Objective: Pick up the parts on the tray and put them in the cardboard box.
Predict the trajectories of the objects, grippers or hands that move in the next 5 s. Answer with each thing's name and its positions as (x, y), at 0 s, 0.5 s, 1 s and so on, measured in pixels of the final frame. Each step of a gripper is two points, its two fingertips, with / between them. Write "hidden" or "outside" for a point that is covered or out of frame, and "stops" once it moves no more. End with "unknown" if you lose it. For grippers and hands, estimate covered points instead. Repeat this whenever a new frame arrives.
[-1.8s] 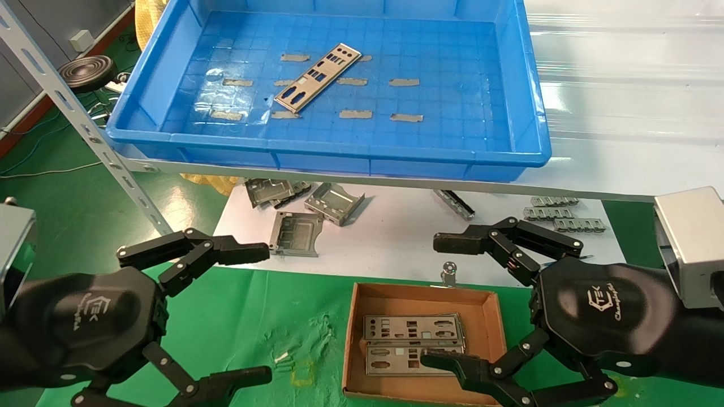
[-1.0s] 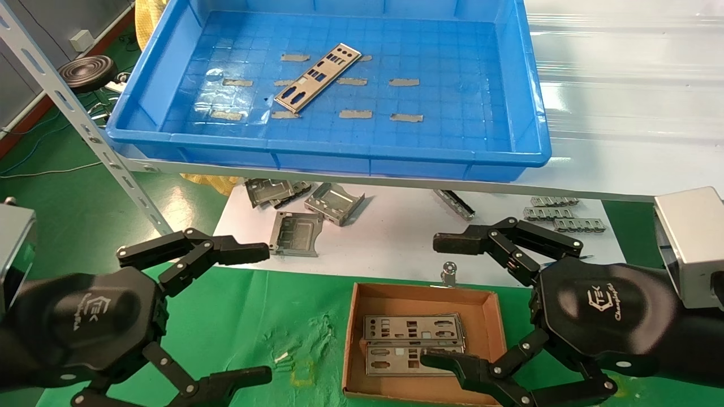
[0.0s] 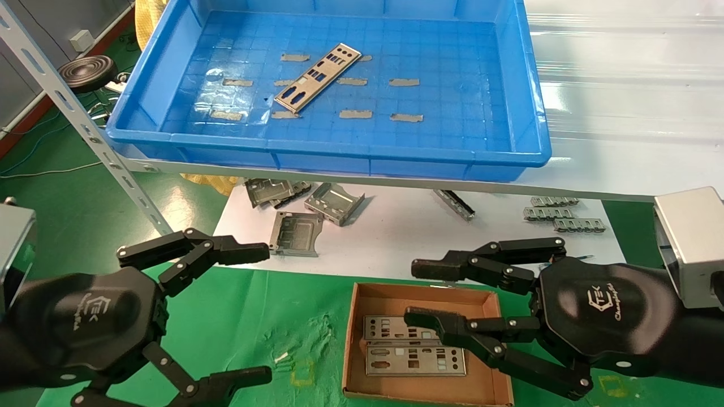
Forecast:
perforated metal I/O shield plate: (318, 78) (318, 78) (318, 78) (318, 78) (318, 78) (318, 78) (318, 78) (319, 79) (317, 78) (317, 68) (320, 52)
robot's left gripper: (262, 363)/(261, 265) (262, 363)/(261, 265) (286, 268)/(273, 196) (343, 104)/(315, 60) (357, 87)/(327, 53) (351, 85)/(319, 55) (349, 87)/(317, 58) (344, 90)/(319, 65) (340, 86)/(326, 72) (341, 70)/(329, 59) (344, 32)/(333, 21)
robot's right gripper: (411, 325)/(415, 269) (408, 303)/(409, 287) (408, 298)/(408, 292) (408, 298)/(408, 292) (408, 298)/(408, 292) (408, 304)/(409, 286) (411, 324)/(415, 269) (422, 350)/(427, 251) (428, 361)/(432, 245) stops

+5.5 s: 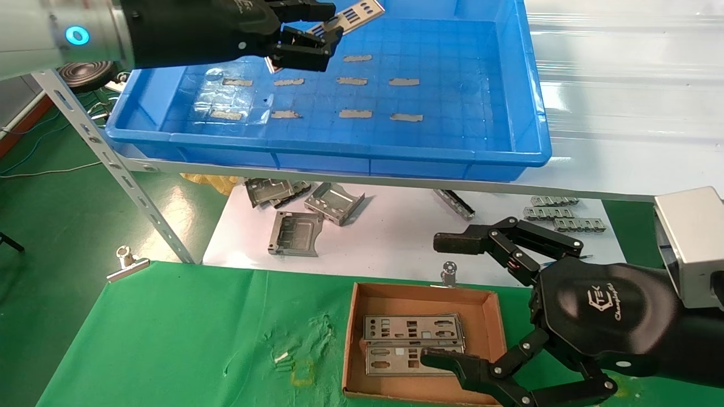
perforated metal I/O shield plate: (324, 35) (322, 96) (320, 182) (363, 263) (410, 299) (416, 316) (414, 320) (411, 317) stops
robot's left gripper: (348, 29)/(338, 15) (344, 90)/(338, 71) (334, 183)/(332, 160) (372, 260)/(369, 241) (424, 307)/(420, 290) (434, 326)/(431, 309) (433, 332)/(428, 309) (430, 340)/(422, 298) (416, 354)/(405, 295) (412, 351)/(401, 292) (386, 333)/(374, 272)

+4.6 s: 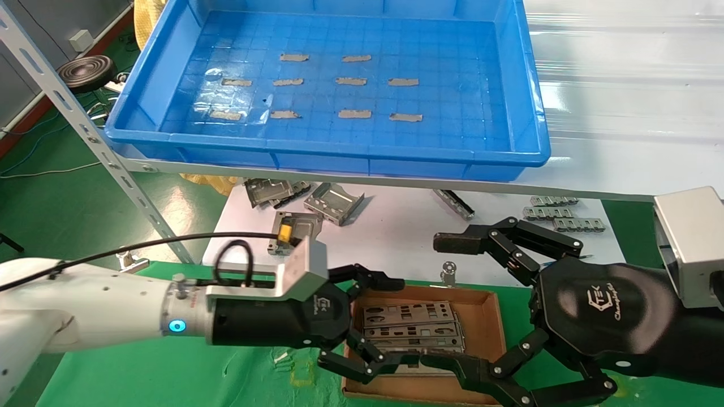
robot's left gripper: (409, 348)/(398, 289) (379, 330)/(367, 268) (340, 321)/(329, 253) (296, 333)/(290, 252) (261, 366)/(261, 266) stops

